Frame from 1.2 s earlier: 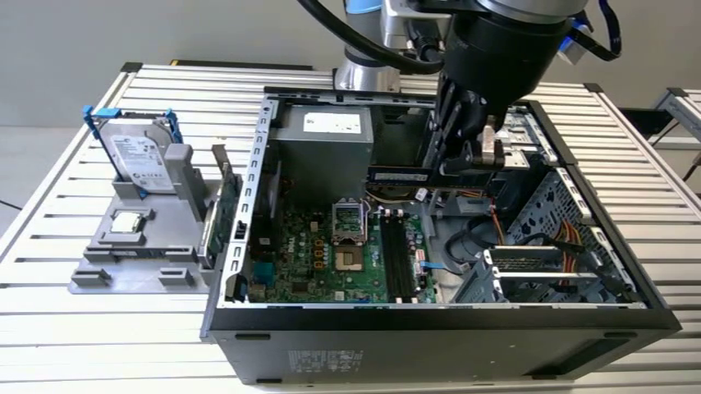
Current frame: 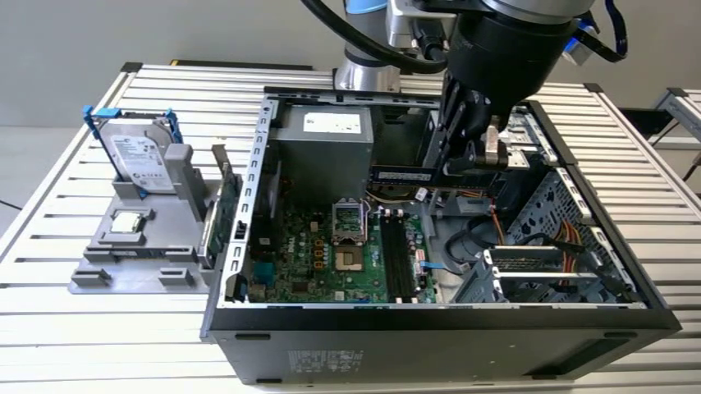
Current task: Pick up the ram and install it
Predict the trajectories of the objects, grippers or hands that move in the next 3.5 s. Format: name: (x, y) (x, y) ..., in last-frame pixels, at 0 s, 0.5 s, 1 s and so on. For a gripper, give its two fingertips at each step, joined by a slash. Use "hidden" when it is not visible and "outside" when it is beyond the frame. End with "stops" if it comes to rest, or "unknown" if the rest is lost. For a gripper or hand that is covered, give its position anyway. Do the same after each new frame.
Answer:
black RAM stick: (432, 177) (430, 174) (428, 172) (426, 169) (425, 165) (424, 161) (423, 157) (423, 152)
gripper: (442, 180)/(442, 180) (441, 180)/(441, 180) (439, 178)/(439, 178) (436, 174)/(436, 174) (434, 169)/(434, 169) (432, 164)/(432, 164) (431, 159)/(431, 159) (430, 155)/(430, 155)

